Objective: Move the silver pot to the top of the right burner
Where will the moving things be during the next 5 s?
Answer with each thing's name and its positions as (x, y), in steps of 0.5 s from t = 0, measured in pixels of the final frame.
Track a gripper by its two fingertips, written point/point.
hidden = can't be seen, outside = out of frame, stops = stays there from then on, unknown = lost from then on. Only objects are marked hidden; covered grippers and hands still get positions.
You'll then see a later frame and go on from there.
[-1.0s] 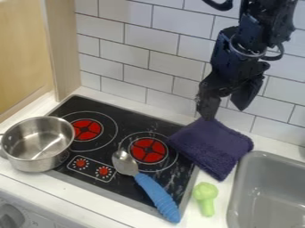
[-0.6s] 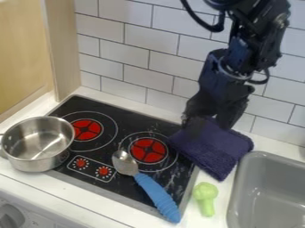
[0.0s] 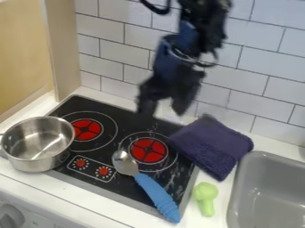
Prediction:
silver pot: (37, 144) (37, 144) (37, 144) (37, 144) (37, 146) (35, 150) (37, 148) (42, 138) (72, 115) (102, 115) (131, 114)
black robot gripper: (144, 119)/(180, 115) (104, 112)/(138, 110) (80, 122)/(115, 119) (64, 137)/(101, 132) (58, 147)/(89, 141) (64, 149)/(78, 145) (68, 146)/(78, 142) (74, 137)/(84, 134) (102, 115)/(112, 112) (130, 117)/(139, 115) (157, 118)/(165, 117)

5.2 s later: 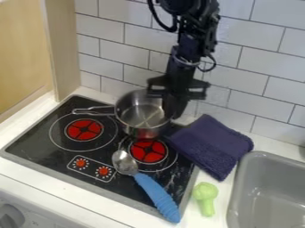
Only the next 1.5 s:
silver pot: (142, 114) (145, 118) (145, 121) (144, 122)
black robot gripper: (168, 119)/(176, 118) (170, 123)/(178, 123) (162, 123)/(180, 125) (155, 123)/(182, 126)

